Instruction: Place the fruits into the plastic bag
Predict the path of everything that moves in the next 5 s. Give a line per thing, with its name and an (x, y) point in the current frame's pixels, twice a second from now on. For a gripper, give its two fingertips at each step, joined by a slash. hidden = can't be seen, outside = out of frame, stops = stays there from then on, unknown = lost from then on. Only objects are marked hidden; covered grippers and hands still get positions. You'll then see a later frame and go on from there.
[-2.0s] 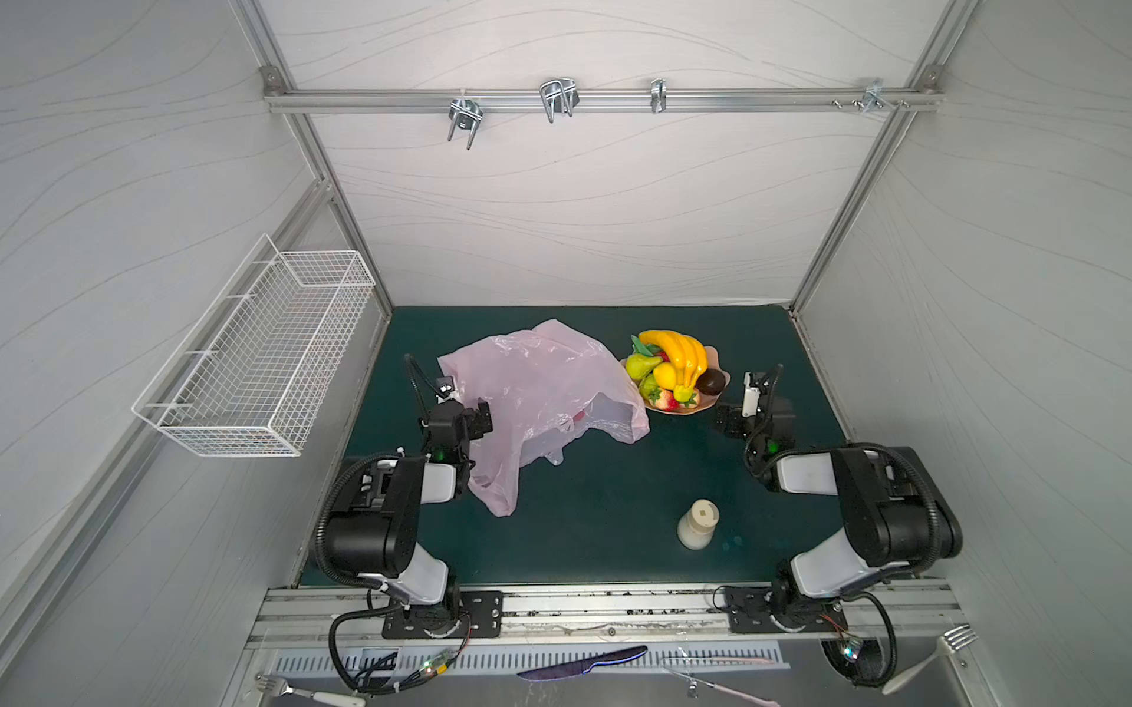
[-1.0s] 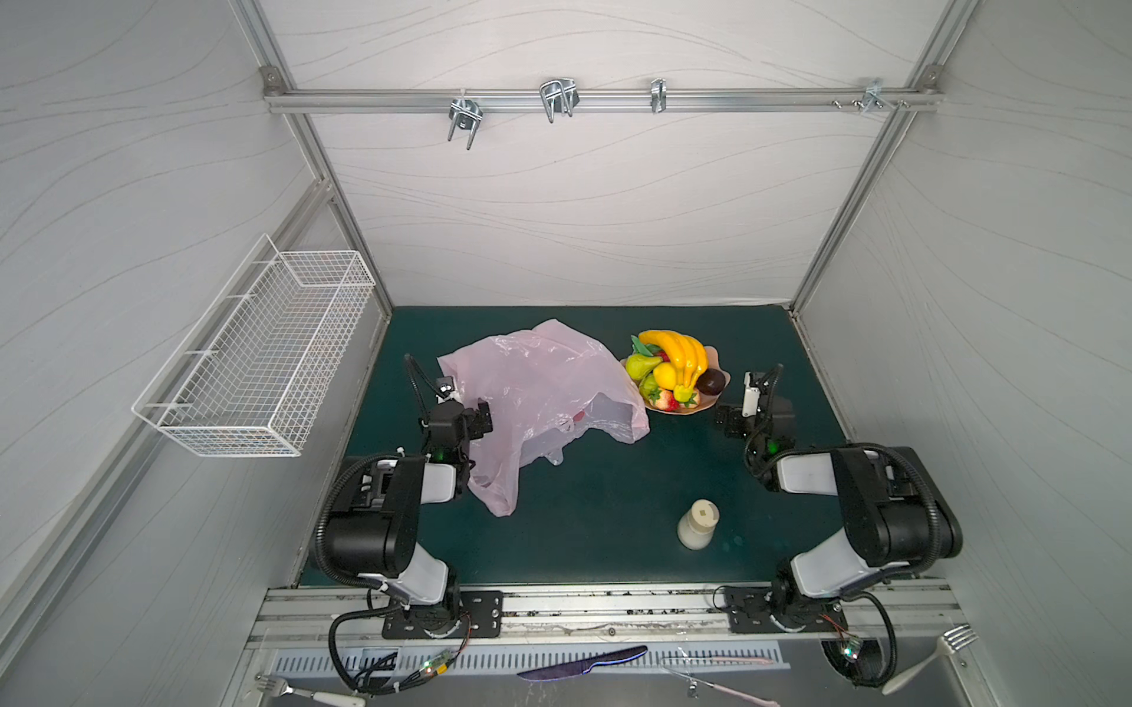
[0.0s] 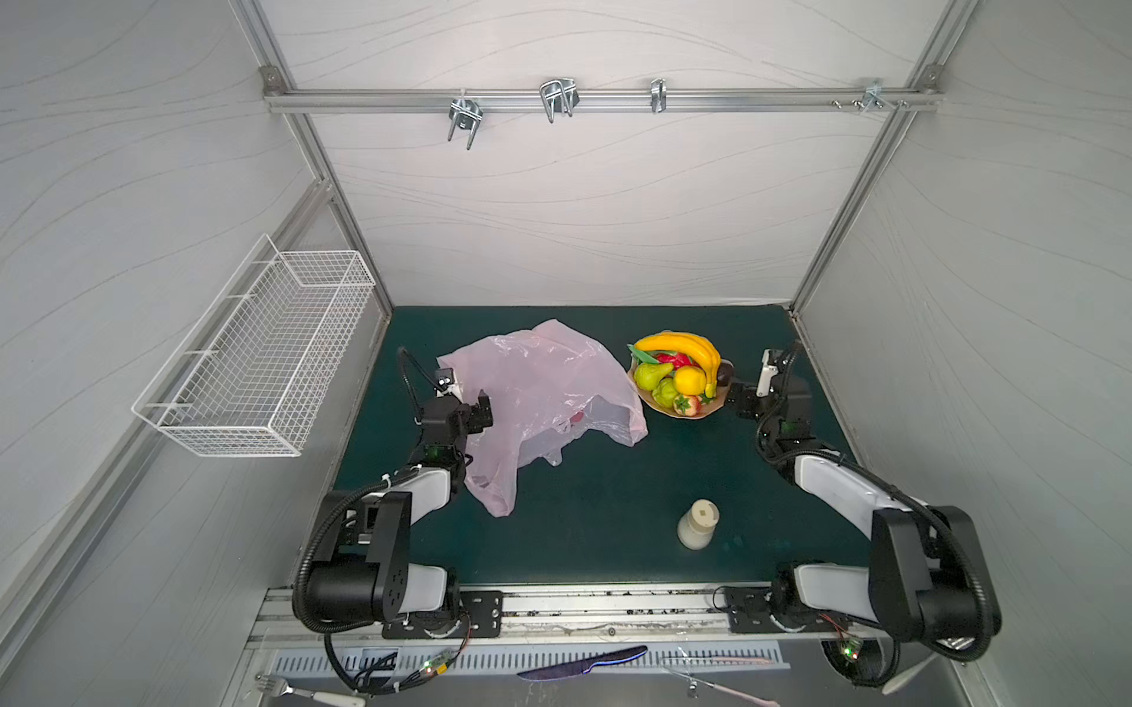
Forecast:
left gripper: (479, 396)/(490, 399) (485, 376)/(495, 384) (537, 390)/(544, 402) (535, 457)/(549, 447) (541, 445)/(550, 440) (543, 435)/(548, 431) (513, 405)/(518, 403) (502, 389)/(508, 389) stops
right gripper: (729, 398)/(736, 384) (727, 404)/(736, 387) (710, 410)/(728, 392) (707, 424)/(729, 408) (713, 426)/(738, 414) (716, 428)/(739, 417) (711, 419)/(734, 405) (702, 398)/(722, 371) (695, 380)/(714, 383) (692, 372)/(711, 384) (693, 369)/(712, 379)

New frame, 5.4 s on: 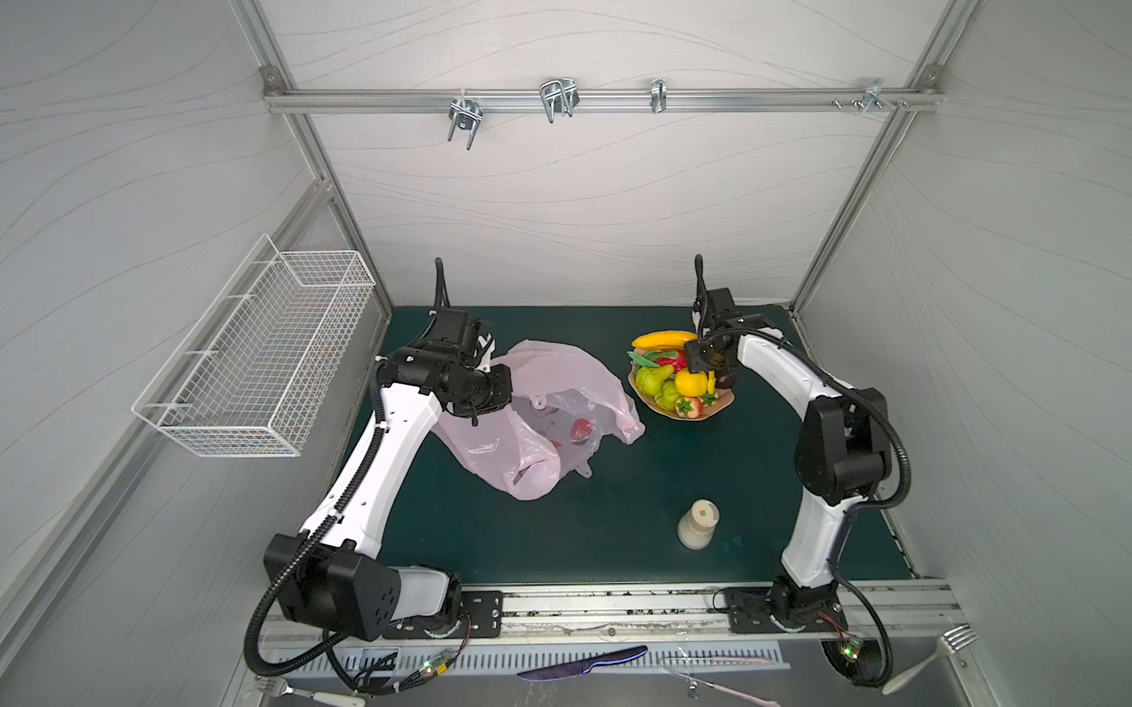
yellow banana bunch: (683, 350) (689, 338) (695, 327) (674, 311) (633, 414) (623, 442) (605, 442) (585, 442) (572, 428) (562, 413) (552, 410)
left gripper: (506, 396)/(511, 394) (507, 396)/(512, 394) (508, 396)/(513, 394) (508, 398)/(513, 396) (509, 398)/(515, 396) (515, 399)/(518, 396) (522, 401)/(525, 398) (529, 403)/(532, 399) (539, 406)/(542, 401) stops
right gripper: (693, 368)/(713, 375) (700, 364)/(716, 370) (706, 361)/(720, 366) (699, 355)/(713, 359) (660, 442)/(676, 452) (647, 461)/(662, 470) (626, 461)/(640, 468) (603, 460)/(615, 465) (591, 441)/(604, 452) (577, 427)/(591, 439) (564, 422)/(577, 434)

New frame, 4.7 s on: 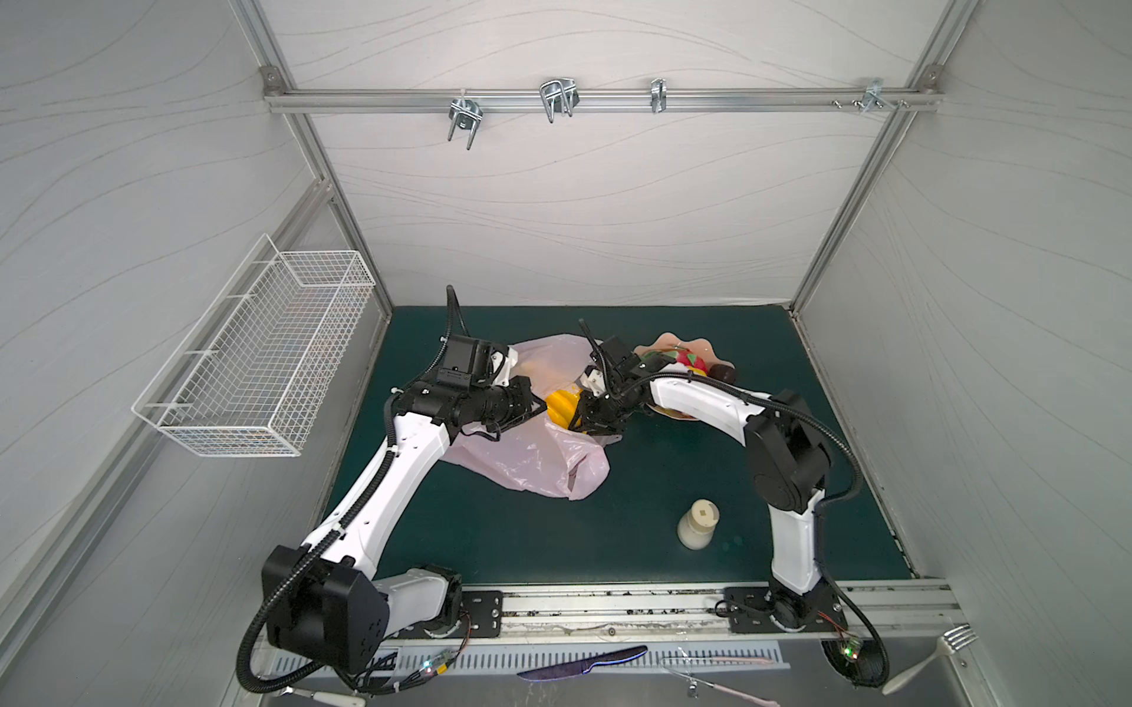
yellow banana bunch: (559, 407) (548, 413) (536, 419) (555, 407) (569, 399) (559, 410) (556, 407) (557, 409) (557, 411) (554, 422) (544, 442)
left gripper: (543, 408)/(547, 403) (543, 416)/(547, 410) (543, 423)/(547, 417) (559, 420)/(562, 414) (570, 414)/(562, 401) (555, 413)/(536, 388) (547, 420)/(536, 393) (566, 436)/(562, 411) (577, 443)/(580, 422) stops
right gripper: (571, 422)/(585, 433) (558, 422)/(571, 434) (546, 421)/(557, 435) (571, 416)/(581, 429) (582, 422)/(595, 434) (570, 436)/(586, 448) (569, 434)/(584, 444) (570, 436)/(586, 446) (571, 436)/(587, 446) (570, 432)/(583, 443) (565, 431)/(575, 442)

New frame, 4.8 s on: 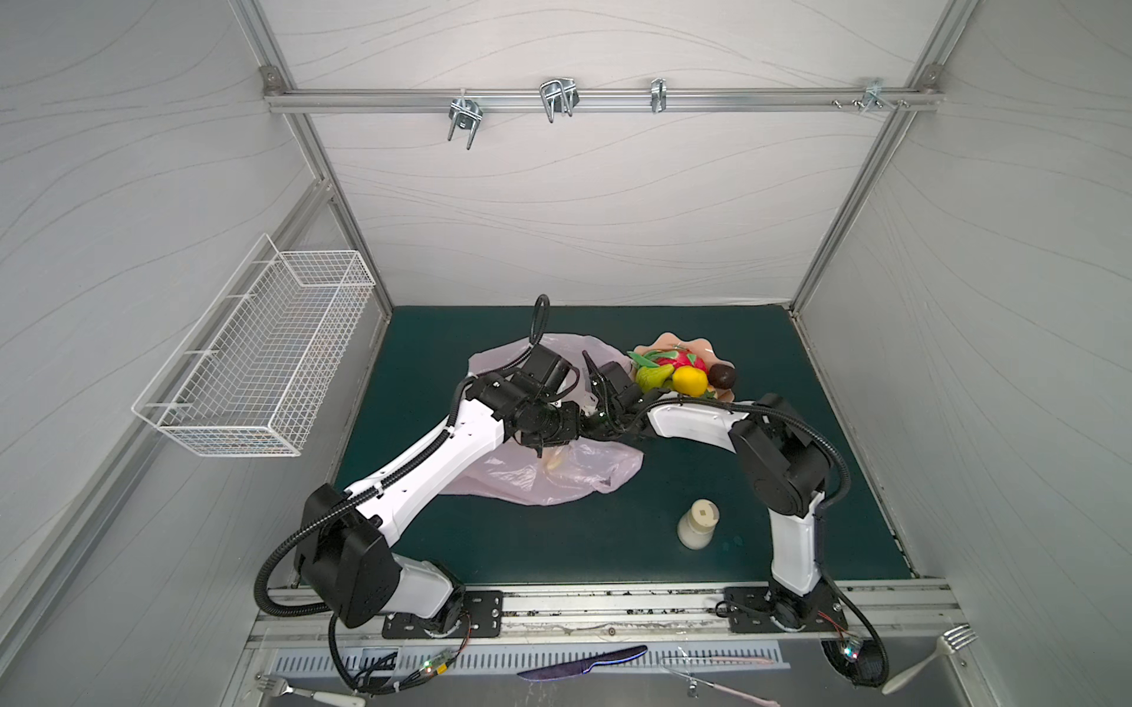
yellow banana bunch: (550, 437) (532, 454) stops
round yellow lemon: (690, 382) (690, 382) (690, 382) hidden (690, 382) (690, 382) (691, 382) (693, 383) (694, 383) (699, 379) (704, 359)
left gripper: (578, 433)/(580, 424) (570, 444)/(571, 437) (561, 426)/(562, 421) stops
right gripper: (568, 428)/(577, 440) (561, 437)/(573, 447) (564, 419)/(580, 437) (591, 433)/(617, 444) (674, 387)/(695, 401) (676, 377)/(702, 383) (675, 377)/(706, 382) (674, 381)/(709, 385) (676, 382)/(710, 385) (681, 377)/(715, 381) (686, 353)/(716, 362)

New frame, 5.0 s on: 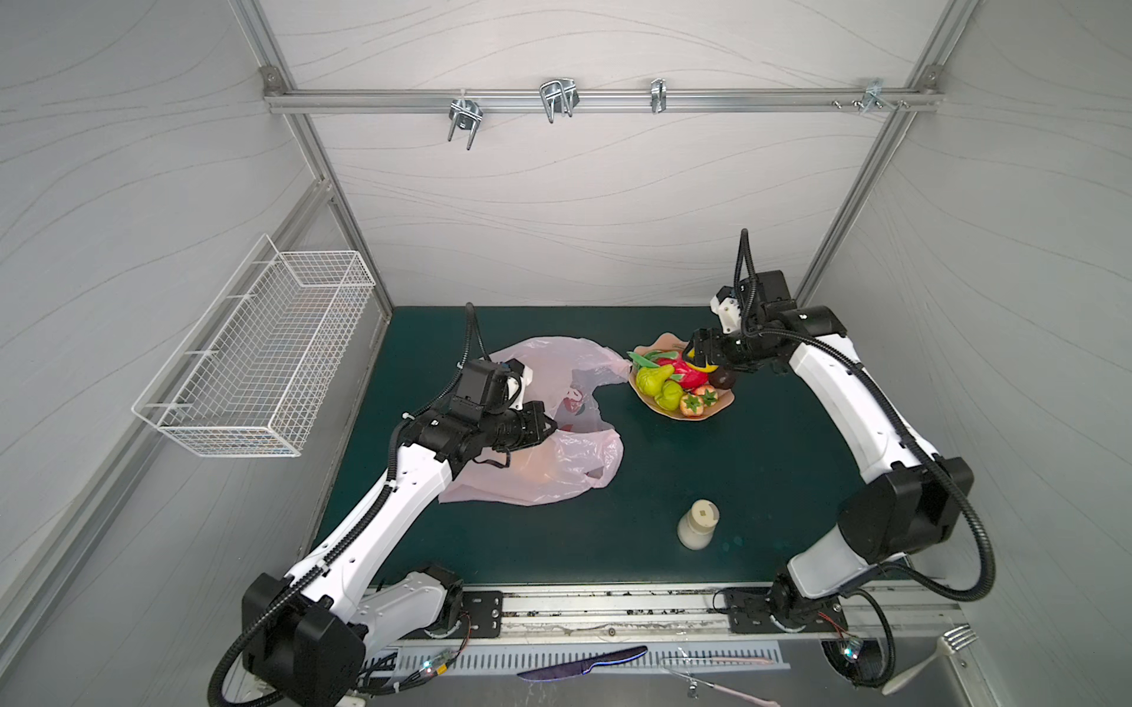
yellow banana bunch: (524, 452) (524, 452) (522, 452) (518, 452) (516, 452) hidden hidden hidden (501, 456) stops
round yellow lemon: (704, 359) (623, 419) (600, 428) hidden hidden (570, 428) hidden hidden hidden hidden hidden
right gripper: (686, 353)/(716, 362) (608, 415)/(626, 426) (587, 424)/(608, 433) (577, 422)/(597, 437) (563, 425)/(585, 438) (555, 426)/(579, 437) (551, 426)/(574, 437) (548, 426)/(569, 438) (539, 425)/(559, 436) (539, 420)/(557, 432) (557, 418)/(579, 434)

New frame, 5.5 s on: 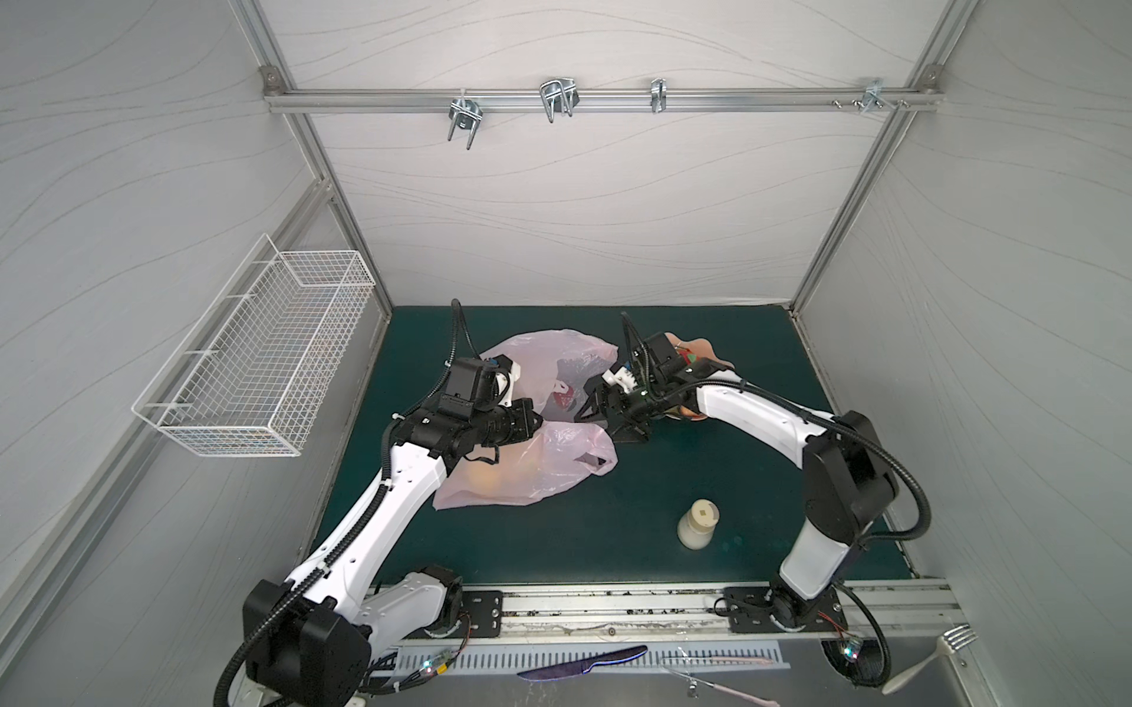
small red and yellow fruit: hidden (690, 407) (690, 407) (692, 407) (693, 405) (695, 398) (703, 374) (700, 368) hidden hidden hidden
right gripper: (575, 417)/(603, 437) (646, 394)/(670, 407) (679, 394)/(702, 399) (681, 404)/(708, 405) (682, 403)/(707, 403) (685, 395)/(708, 395) (694, 368)/(716, 373) (686, 363)/(708, 370) (610, 398)/(631, 407) (555, 417)/(575, 427) (541, 415)/(559, 424)

